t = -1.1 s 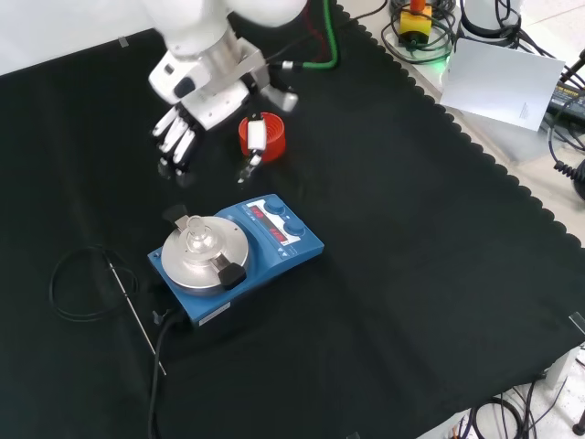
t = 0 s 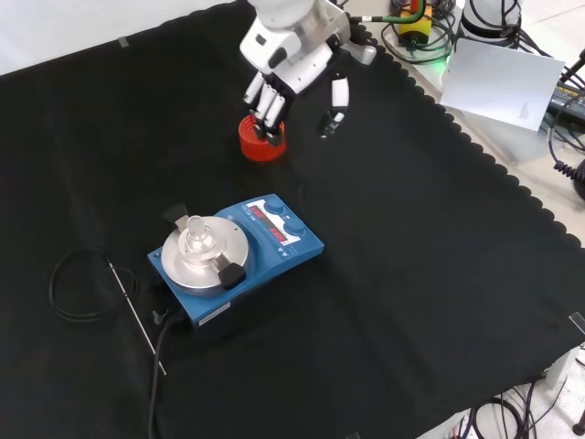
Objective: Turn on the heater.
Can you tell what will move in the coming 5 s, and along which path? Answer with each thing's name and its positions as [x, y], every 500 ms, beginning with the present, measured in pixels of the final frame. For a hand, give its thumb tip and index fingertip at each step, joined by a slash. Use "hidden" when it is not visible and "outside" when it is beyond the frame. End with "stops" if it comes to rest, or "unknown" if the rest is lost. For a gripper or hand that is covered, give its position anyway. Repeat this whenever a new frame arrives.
white five-fingered robot hand: [324, 135]/[273, 141] [331, 143]/[280, 156] [337, 151]/[287, 171] [340, 161]/[297, 186] [344, 171]/[306, 202] [340, 178]/[303, 210] [336, 183]/[298, 216] [331, 183]/[294, 217] [328, 185]/[291, 219] [325, 187]/[288, 221] [323, 189]/[286, 223]

